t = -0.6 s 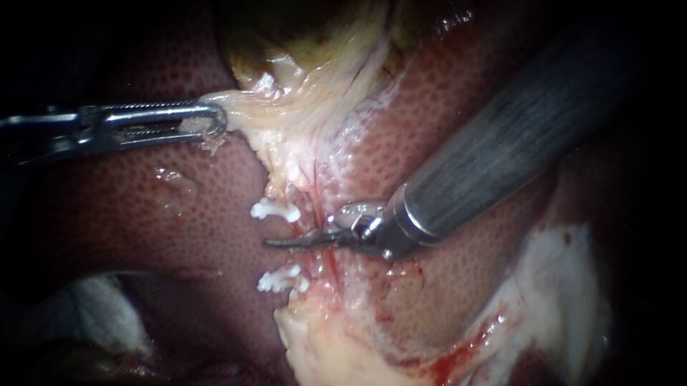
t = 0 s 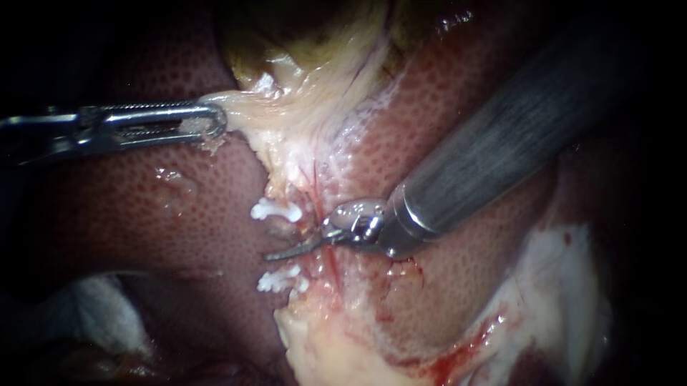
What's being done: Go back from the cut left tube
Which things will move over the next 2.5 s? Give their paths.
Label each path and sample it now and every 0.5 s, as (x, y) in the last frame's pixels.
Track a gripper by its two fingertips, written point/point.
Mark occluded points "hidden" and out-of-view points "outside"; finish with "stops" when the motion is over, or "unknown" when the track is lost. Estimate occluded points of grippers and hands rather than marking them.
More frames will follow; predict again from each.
gallbladder with clipped duct: (311, 71) (311, 71) (314, 73) (316, 74) (321, 77) (325, 78)
left gripper: (222, 112)/(224, 125) (222, 112)/(224, 125) (225, 114)/(227, 128) (228, 117)/(231, 131) (265, 131)/(267, 145) (299, 144)/(302, 159)
right gripper: (265, 256)/(265, 258) (270, 267)/(270, 269) (336, 235)/(338, 258) (401, 204)/(406, 247) (425, 192)/(432, 243) (423, 193)/(429, 244)

